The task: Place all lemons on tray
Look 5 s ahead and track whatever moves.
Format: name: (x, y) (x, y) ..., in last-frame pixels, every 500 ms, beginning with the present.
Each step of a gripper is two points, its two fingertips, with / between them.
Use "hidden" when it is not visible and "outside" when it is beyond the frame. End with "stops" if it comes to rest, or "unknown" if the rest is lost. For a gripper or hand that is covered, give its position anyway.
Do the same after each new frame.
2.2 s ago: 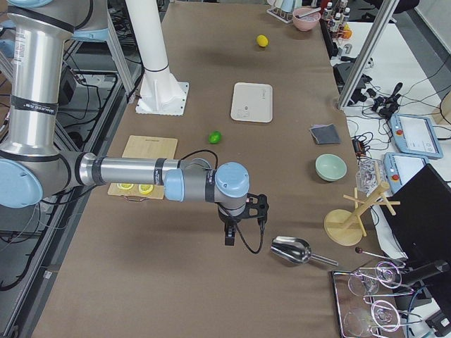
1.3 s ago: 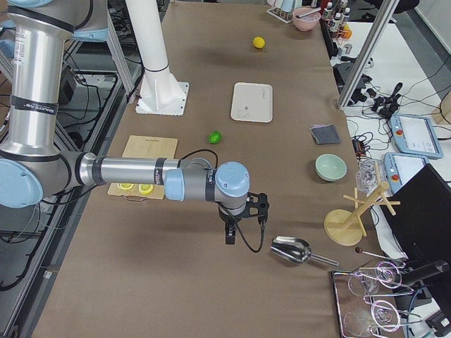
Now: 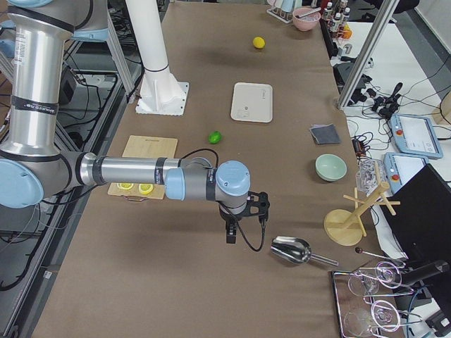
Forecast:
robot's left gripper: outside outside outside outside outside (264, 5)/(260, 9) (268, 11)/(262, 15) stops
robot's right gripper: (233, 213)/(231, 238) (233, 213)/(231, 238) (233, 213)/(231, 238) (234, 209)/(234, 234) (240, 193)/(242, 217) (244, 174)/(249, 195) (246, 156)/(257, 174) (243, 133)/(254, 148) (227, 124)/(239, 137) (218, 123)/(228, 135) (213, 126)/(223, 138)

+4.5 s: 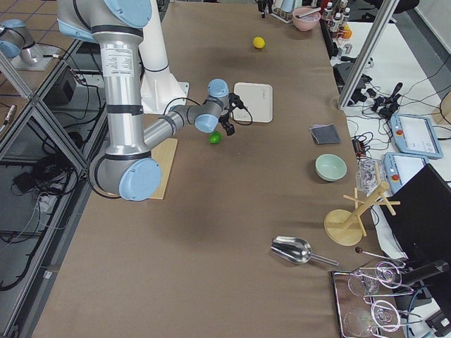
green lime: (215, 137) (215, 137) (216, 136) (217, 132) (219, 128) (222, 123) (227, 115) (232, 107) (235, 102) (241, 100) (247, 100)
robot's left gripper: (269, 13)/(262, 17) (269, 13)/(262, 17) (267, 21)/(260, 25) (268, 31)/(261, 34) (268, 33)/(261, 37) (269, 34)/(262, 39) (266, 38)/(259, 42) (263, 40)/(256, 45) (262, 41)/(255, 45) (261, 44)/(259, 45) (265, 55)/(267, 55)
robot's right gripper: (218, 123)/(229, 134) (213, 126)/(223, 137) (212, 130)/(222, 141) (216, 131)/(222, 138) (220, 124)/(226, 131) (222, 118)/(228, 125) (227, 111)/(232, 118) (234, 102)/(238, 110) (238, 97)/(241, 105) (242, 94)/(242, 103) (248, 96)/(248, 104)

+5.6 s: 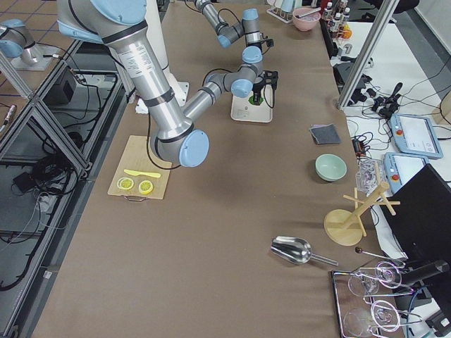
green lime: (255, 100) (257, 106) (254, 108) stops
robot's left gripper: (257, 76)/(259, 77) (256, 83)/(258, 85) (254, 85)/(256, 88) (253, 83)/(256, 87) (262, 71)/(262, 75) (270, 52)/(269, 56) (270, 40)/(269, 45) (268, 23)/(266, 29) outside/(268, 6) outside outside
robot's right gripper: (259, 97)/(258, 105) (260, 103)/(259, 111) (254, 104)/(254, 112) (254, 101)/(254, 113) (267, 92)/(267, 107) (275, 116)/(280, 133) (271, 136)/(275, 155) (263, 156)/(268, 176) (253, 176)/(260, 194) (227, 195)/(231, 218) (222, 206)/(222, 231)

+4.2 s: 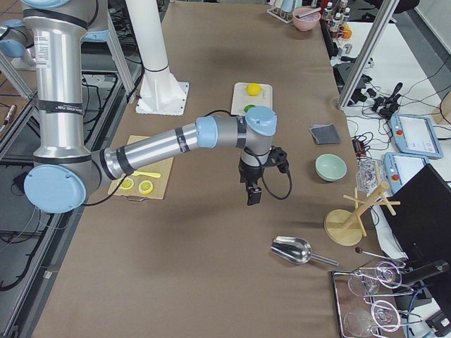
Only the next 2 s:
robot's left gripper: outside/(267, 2) outside outside stops
robot's right gripper: (244, 183)/(251, 204) (224, 200)/(225, 224) (221, 208)/(221, 233) (227, 211)/(228, 236) (229, 208)/(230, 233)

